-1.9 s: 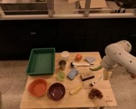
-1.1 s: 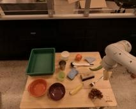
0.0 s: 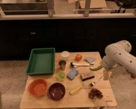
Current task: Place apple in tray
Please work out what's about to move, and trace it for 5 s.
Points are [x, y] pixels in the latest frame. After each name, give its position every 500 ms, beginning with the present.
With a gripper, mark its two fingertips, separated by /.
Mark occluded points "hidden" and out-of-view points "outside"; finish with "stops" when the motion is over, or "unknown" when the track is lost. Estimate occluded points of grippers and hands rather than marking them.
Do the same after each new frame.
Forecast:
robot's right gripper: [105, 78]/[101, 63] [105, 78]/[101, 63] [105, 78]/[101, 63] [105, 78]/[101, 63] [105, 78]/[101, 63] [102, 77]/[98, 62] [97, 74]/[92, 60] [92, 72]/[87, 59] [90, 71]/[85, 58] [86, 69]/[81, 57] [85, 69]/[79, 57]

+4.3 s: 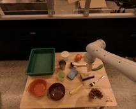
robot's right gripper: [88, 70]/[83, 58] [86, 69]/[80, 57] [84, 68]/[78, 56] [83, 68]/[77, 56] [82, 67]/[76, 56] [81, 67]/[75, 57] [81, 67]/[75, 57] [82, 64]/[78, 53] [82, 62]/[78, 51] [80, 61]/[77, 51] [80, 61]/[77, 50]

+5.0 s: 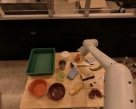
red apple: [79, 57] [78, 57] [78, 56] [77, 55] [77, 55] [76, 54] [76, 53] [75, 53] [75, 52] [74, 51] [74, 51]
robot's right gripper: [80, 61]/[77, 50] [80, 61]/[78, 50] [80, 61]/[78, 51] [79, 59]/[78, 52] [79, 57]/[78, 55] [79, 57]/[79, 55] [80, 55]/[80, 53] [80, 54]/[80, 52] [80, 53]/[79, 51] [78, 52]/[78, 50] [75, 51]/[74, 49]

